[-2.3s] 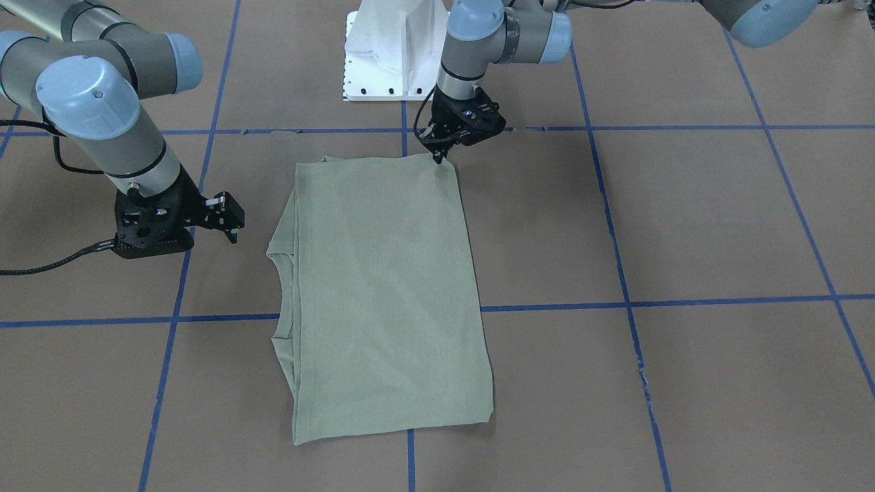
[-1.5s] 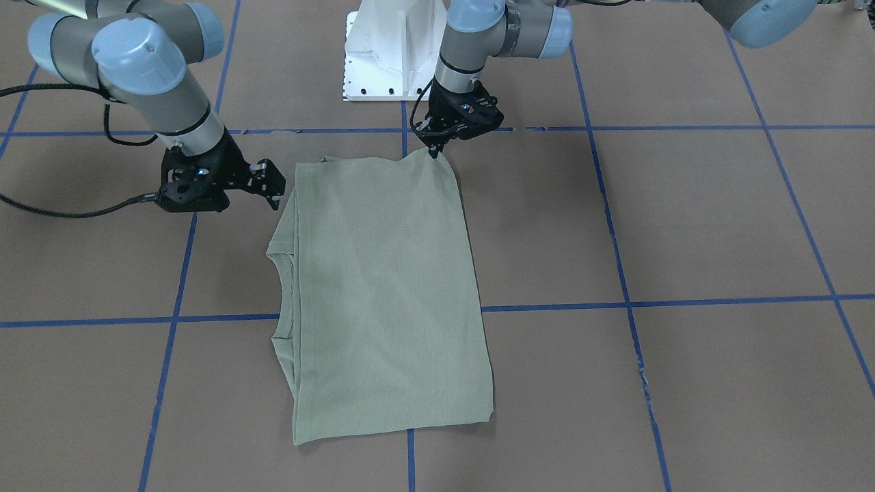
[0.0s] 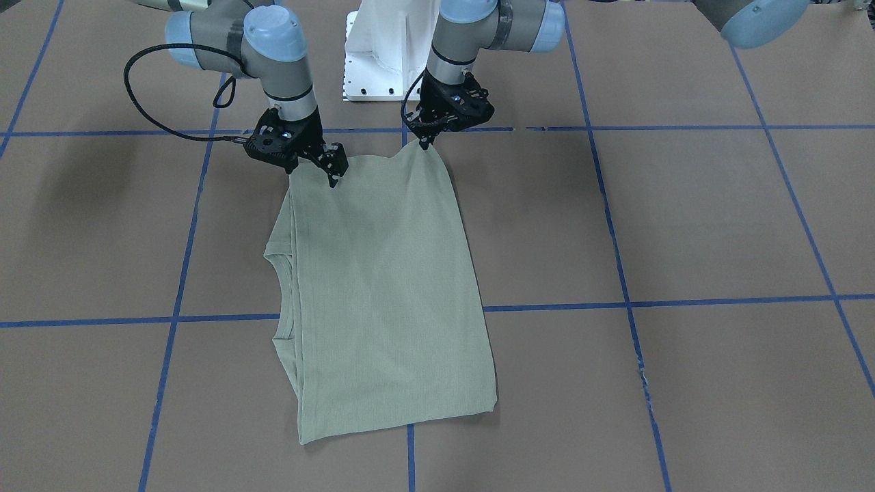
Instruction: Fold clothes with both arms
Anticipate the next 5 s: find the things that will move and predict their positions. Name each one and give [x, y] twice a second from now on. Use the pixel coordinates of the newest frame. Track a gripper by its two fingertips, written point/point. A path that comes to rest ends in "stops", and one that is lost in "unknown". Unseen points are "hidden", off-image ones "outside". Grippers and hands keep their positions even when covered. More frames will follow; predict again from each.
sage green shirt: [384, 294] [384, 293] [384, 293] [385, 292] [385, 291] [384, 252] [381, 209] [384, 226] [387, 244] [390, 259] [390, 261]
robot's left gripper: [426, 147]/[424, 148] [422, 145]/[420, 146] [422, 145]/[420, 146] [422, 146]/[421, 146] [422, 145]/[421, 146] [419, 118]/[417, 118] [429, 59]/[427, 59] [436, 73]/[435, 74] [462, 133]/[460, 133] [470, 192]/[469, 192] [469, 234]/[467, 234]
robot's right gripper: [334, 184]/[294, 172] [328, 190]/[289, 177] [329, 189]/[290, 177] [318, 186]/[309, 183] [321, 178]/[317, 176] [320, 153]/[316, 152] [315, 101]/[311, 101] [322, 112]/[317, 111] [316, 175]/[312, 174] [323, 246]/[319, 244] [326, 262]/[322, 261]

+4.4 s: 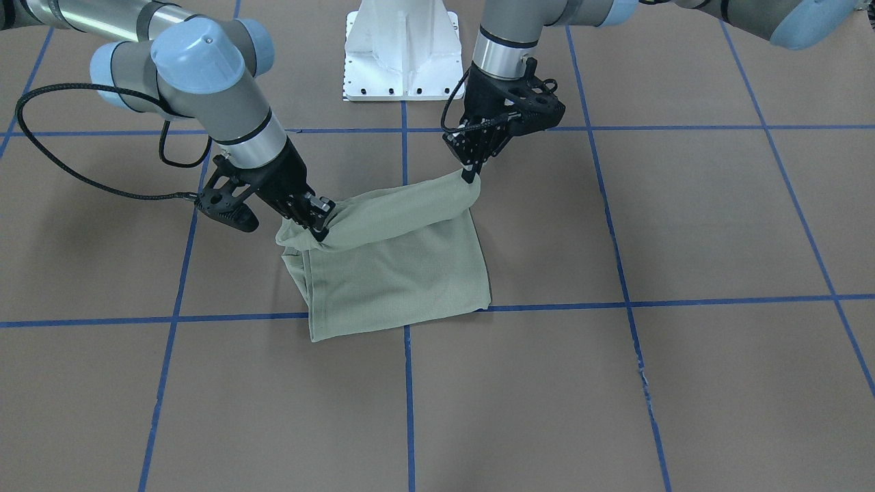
robot's left gripper: [469, 177]/[468, 178] [469, 227]/[467, 228] [489, 262]/[481, 266] [538, 295]/[497, 314] [565, 300]/[518, 315] [621, 304]/[571, 316] [632, 302]/[581, 313] [634, 298]/[584, 309] [629, 289]/[579, 300] stops
robot's right gripper: [323, 234]/[319, 233] [325, 261]/[321, 259] [338, 287]/[316, 277] [338, 311]/[298, 290] [364, 283]/[322, 265] [399, 245]/[354, 230] [406, 241]/[359, 232] [395, 275]/[346, 268] [387, 327]/[336, 321] [383, 336]/[332, 329] [376, 332]/[329, 324]

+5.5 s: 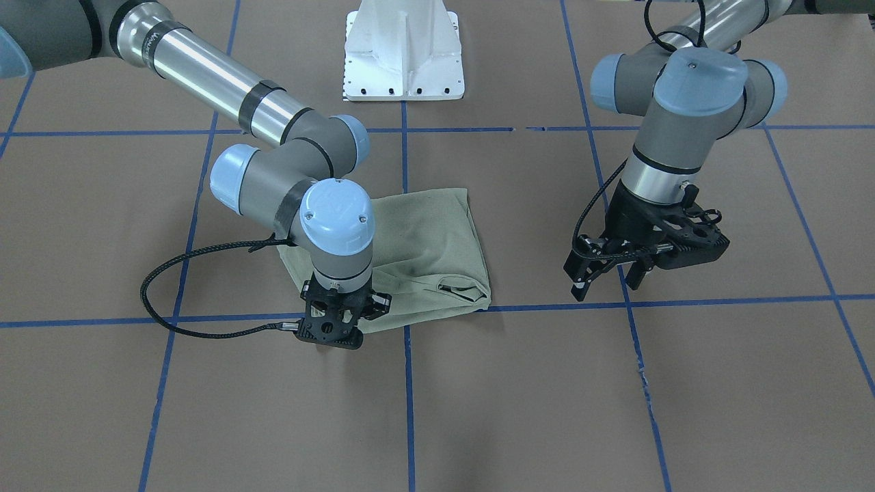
robot's left gripper: [628, 288]/[578, 298] [625, 287]/[575, 297] [622, 285]/[572, 294] [621, 285]/[572, 294] [653, 279]/[603, 286] [808, 261]/[749, 259] outside outside outside outside outside
robot's right gripper: [359, 321]/[340, 317] [335, 317]/[332, 317] [317, 336]/[309, 334] [329, 344]/[287, 335] [294, 354]/[236, 346] [155, 323]/[89, 322] [32, 249]/outside outside outside outside outside

